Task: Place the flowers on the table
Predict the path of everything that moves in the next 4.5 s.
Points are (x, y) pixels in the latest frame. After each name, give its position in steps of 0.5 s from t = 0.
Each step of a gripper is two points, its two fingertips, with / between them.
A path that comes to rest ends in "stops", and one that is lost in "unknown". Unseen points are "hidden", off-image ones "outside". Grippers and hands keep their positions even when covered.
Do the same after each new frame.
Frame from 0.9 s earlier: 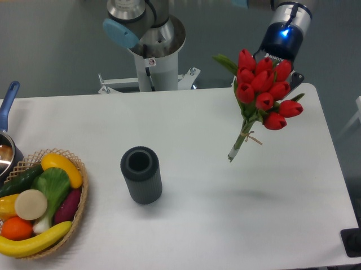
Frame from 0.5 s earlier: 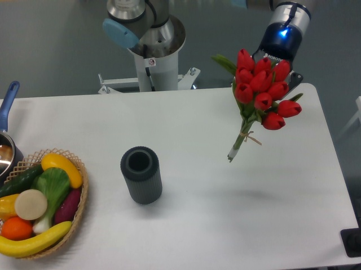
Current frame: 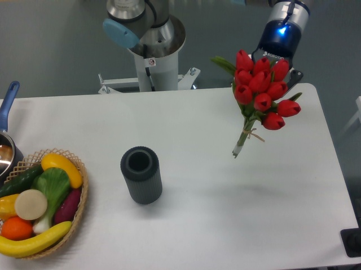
red tulip bouquet: (259, 98) (257, 104) (238, 133) (223, 156) (217, 172) (214, 177) (212, 174) stops
gripper: (261, 112)/(244, 106) (265, 113)/(248, 109) (251, 131)/(236, 127) (238, 151)/(226, 145) (229, 168)/(219, 160) (230, 171)/(218, 162) (243, 174)/(217, 158) (267, 153)/(235, 141) (282, 128)/(249, 116) (288, 95)/(260, 82)

